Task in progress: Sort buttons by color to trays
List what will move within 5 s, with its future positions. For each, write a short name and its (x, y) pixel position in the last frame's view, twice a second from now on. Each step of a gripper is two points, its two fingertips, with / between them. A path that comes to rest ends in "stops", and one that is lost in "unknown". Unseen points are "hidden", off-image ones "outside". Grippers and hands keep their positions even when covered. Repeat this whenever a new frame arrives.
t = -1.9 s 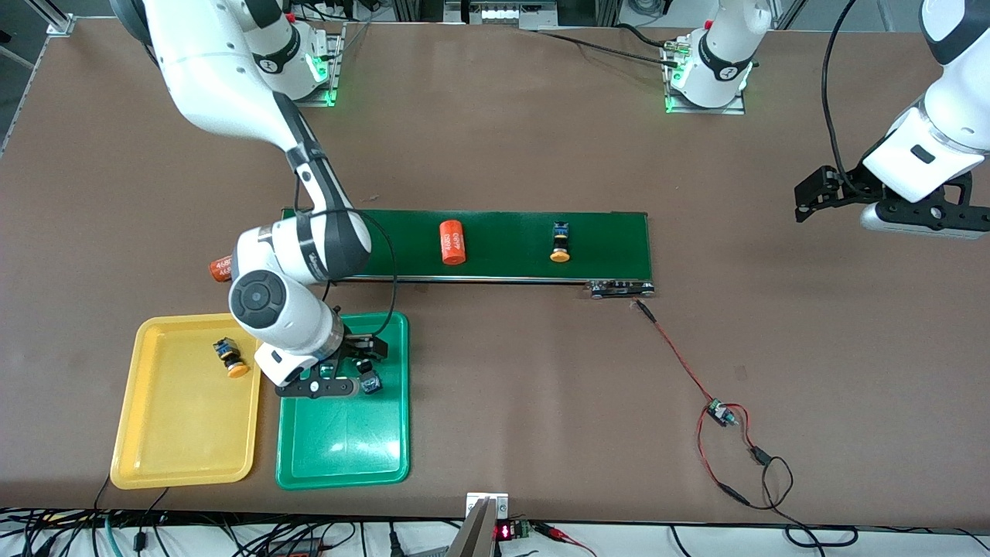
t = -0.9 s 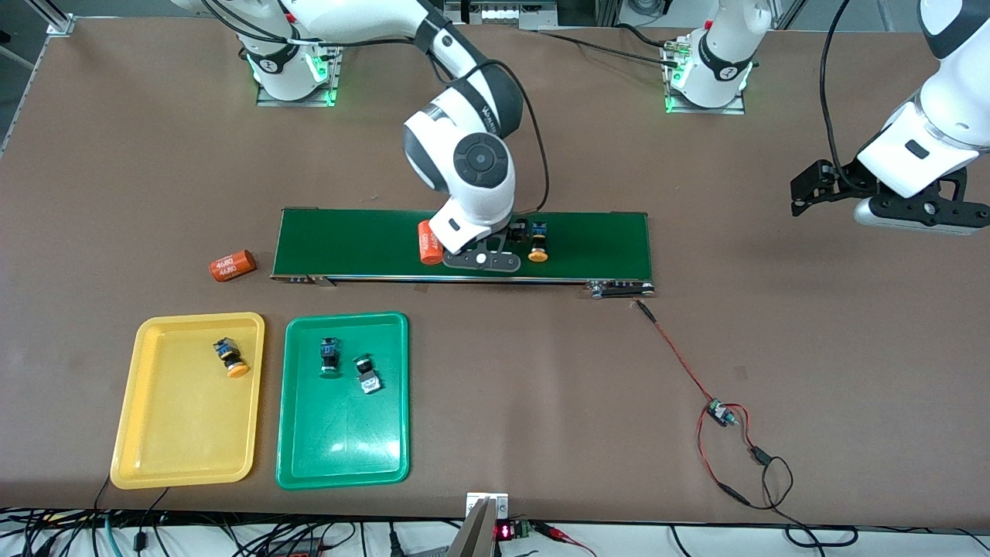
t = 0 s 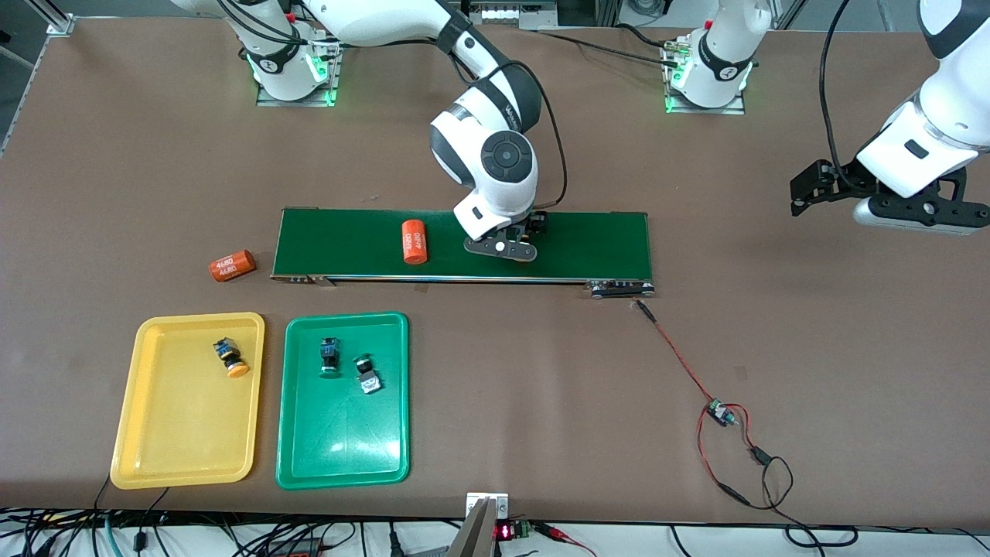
yellow-capped push button: (523, 241) hidden hidden hidden (421, 303) (320, 337) (239, 356) (217, 357) (192, 359) (185, 367) (192, 376)
orange cylinder: (413, 241) (404, 241) (397, 241) (390, 240) hidden (382, 238) (377, 238) (368, 238) (357, 238) (346, 238) (336, 238)
robot's right gripper: (485, 225)/(528, 232) (486, 230)/(526, 237) (497, 236)/(512, 238) (499, 242)/(514, 245) (421, 289)/(437, 293) (312, 321)/(329, 321) (233, 339)/(247, 333) (202, 351)/(212, 339) (182, 359)/(191, 345) (167, 379)/(174, 364) (174, 389)/(184, 364)

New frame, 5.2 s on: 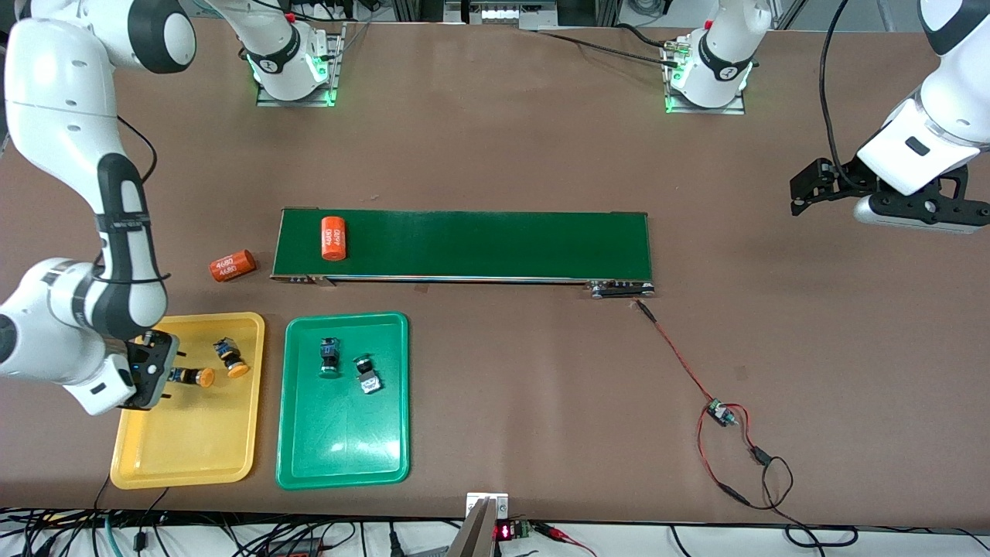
orange cylinder: (333, 238) (322, 237) (312, 237) (303, 237) (293, 237) (288, 236) (291, 234) (301, 232) (317, 229) (331, 226) (338, 224)
robot's right gripper: (164, 393)/(178, 356) (115, 374)/(143, 324) (148, 330)/(189, 283) (190, 262)/(243, 234) (163, 252)/(224, 247) (50, 233)/(114, 238) (62, 203)/(125, 203) (56, 198)/(121, 198) stops

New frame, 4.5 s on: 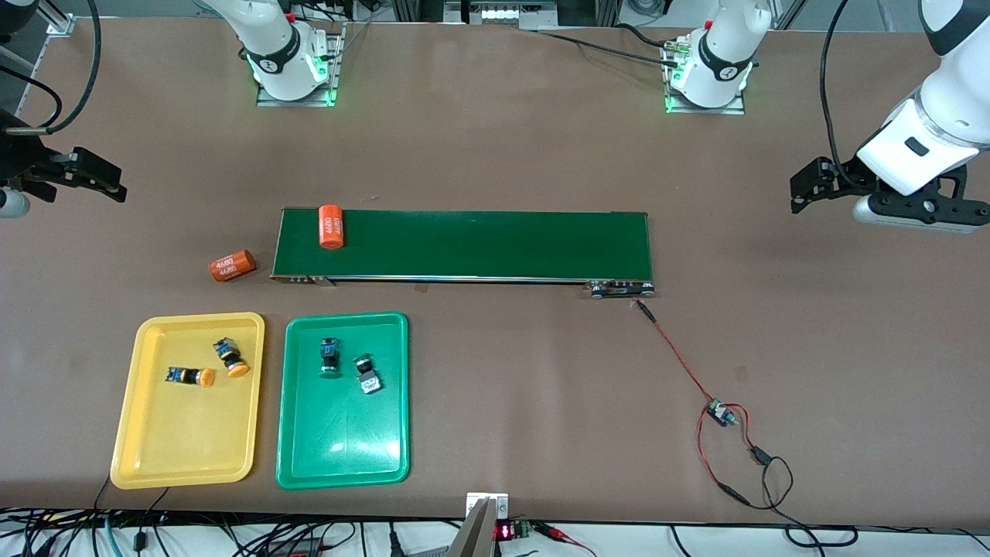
orange cylinder: (331, 226) (338, 224) (343, 223) (339, 221) (330, 221) (321, 221) (311, 221) (301, 221) (289, 220) (275, 224) (264, 228)

